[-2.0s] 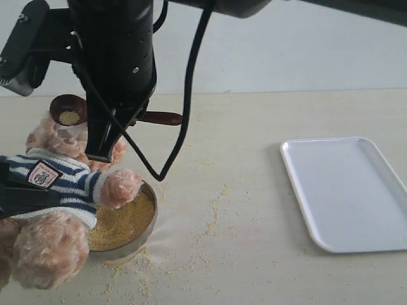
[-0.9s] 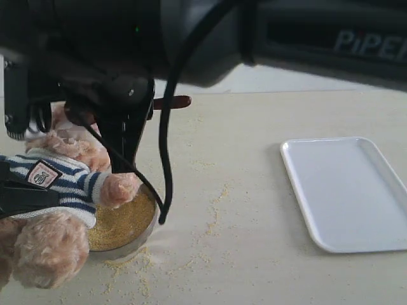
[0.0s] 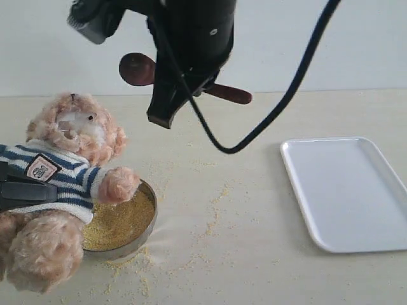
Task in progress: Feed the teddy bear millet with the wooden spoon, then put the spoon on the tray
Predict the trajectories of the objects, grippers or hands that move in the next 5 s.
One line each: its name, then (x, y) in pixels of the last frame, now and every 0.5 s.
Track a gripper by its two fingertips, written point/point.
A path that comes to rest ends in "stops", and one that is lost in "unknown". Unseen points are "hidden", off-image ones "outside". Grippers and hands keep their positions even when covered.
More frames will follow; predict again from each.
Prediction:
dark wooden spoon: (183, 80) (207, 93) (196, 117) (173, 136) (155, 163) (155, 169) (155, 176) (152, 190) (146, 194) (140, 210) (139, 215)
teddy bear in striped sweater: (55, 191) (31, 151) (24, 148) (22, 140) (19, 136) (18, 137) (16, 136) (14, 132) stops
robot's left gripper: (46, 203)/(62, 194) (9, 175)/(26, 160) outside/(16, 164) outside/(16, 149) outside/(6, 150) outside/(6, 149) outside/(6, 153) outside outside outside outside
robot's right gripper: (193, 96)/(197, 87) (217, 99)/(222, 92) (204, 127)/(208, 120) (186, 141)/(190, 135) (162, 165)/(163, 156) (164, 176)/(164, 168) (164, 179)/(165, 171) (168, 189)/(167, 180) (153, 199)/(153, 191) (149, 216)/(149, 207) (147, 223)/(148, 214)

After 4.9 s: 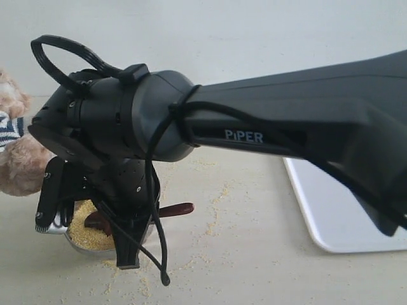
dark wooden spoon: (138, 215) (142, 215) (149, 211) (175, 156) (167, 141) (150, 132) (121, 131) (104, 135) (104, 129) (98, 120) (88, 121)
teddy bear in striped sweater: (14, 133) (14, 133) (16, 135) (28, 150) (40, 175) (48, 192) (51, 200) stops
robot's left gripper: outside outside outside/(0, 144) (10, 177)/(25, 160) (36, 213)/(48, 193) (48, 216)/(57, 196) (51, 233)/(61, 213) (51, 227)/(60, 207) stops
robot's right gripper: (147, 223)/(148, 214) (151, 222)/(152, 214) (157, 218)/(159, 209) (181, 166)/(184, 159) (180, 150)/(184, 143) (163, 147)/(167, 140) (129, 152)/(135, 146) (113, 150)/(119, 144) (106, 137)/(109, 129) (114, 126)/(116, 117) (103, 128)/(103, 118)

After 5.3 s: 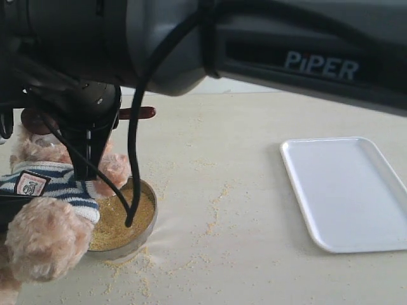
dark wooden spoon: (87, 118) (100, 116) (104, 121) (114, 121) (169, 63) (263, 43) (357, 55) (395, 88) (377, 142) (356, 169) (350, 184)
teddy bear in striped sweater: (50, 198) (50, 200) (49, 197) (49, 196) (49, 188) (49, 183) (49, 183) (49, 184) (48, 183) (47, 174) (47, 171)
robot's left gripper: (50, 224)/(59, 204) (50, 224)/(59, 205) (50, 221)/(59, 202) (50, 221)/(59, 202) (48, 207)/(57, 189) (48, 206)/(57, 189) (48, 207)/(57, 191) (47, 207)/(57, 191) (46, 205)/(55, 189) (47, 198)/(55, 182) (48, 195)/(56, 179)
robot's right gripper: (104, 122)/(104, 112) (115, 122)/(116, 112) (120, 130)/(121, 120) (127, 128)/(131, 120) (178, 68)/(185, 64) (258, 54)/(265, 52) (405, 73)/outside (404, 107)/outside (368, 152)/(376, 152) (351, 175)/(358, 174) (349, 191)/(356, 191)

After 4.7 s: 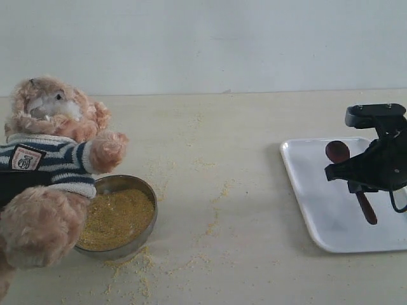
teddy bear in striped sweater: (47, 172) (47, 171) (47, 169) (48, 171) (48, 173) (43, 147) (39, 130) (36, 115) (34, 105) (33, 106) (33, 110)
robot's left gripper: (48, 196)/(56, 179) (48, 195)/(56, 179) (49, 193)/(56, 177) (49, 193)/(56, 177) (49, 194)/(57, 179) (44, 172)/(51, 157) (43, 161)/(48, 144) (28, 126)/(34, 113) (26, 123)/(31, 107) (29, 129)/(34, 114) (30, 132)/(36, 119)
robot's right gripper: (349, 188)/(356, 188) (348, 194)/(355, 194) (347, 194)/(356, 193) (346, 191)/(358, 190) (371, 119)/(372, 119) outside outside outside outside outside outside

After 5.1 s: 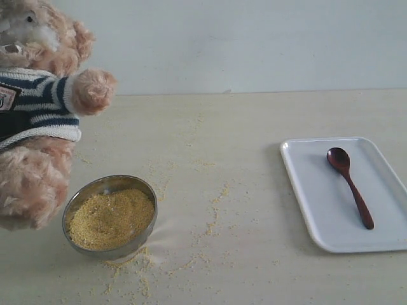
teddy bear in striped sweater: (33, 111) (27, 114) (20, 118) (14, 125) (15, 131) (24, 132) (33, 144) (41, 156) (41, 155) (43, 157) (48, 160)
robot's left gripper: (27, 131)/(34, 118) (26, 131)/(33, 118) outside/(11, 109) outside outside/(3, 132) (2, 135)/(20, 136) (29, 163)/(44, 163) (37, 160)/(51, 160) (37, 160)/(51, 160) (34, 159)/(54, 159) (30, 158)/(60, 158)

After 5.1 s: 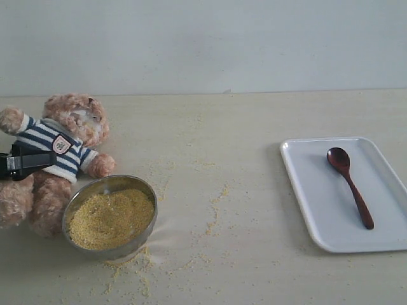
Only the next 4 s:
robot's left gripper: (30, 158)/(60, 158) (3, 120)/(38, 129) outside outside outside outside outside outside outside

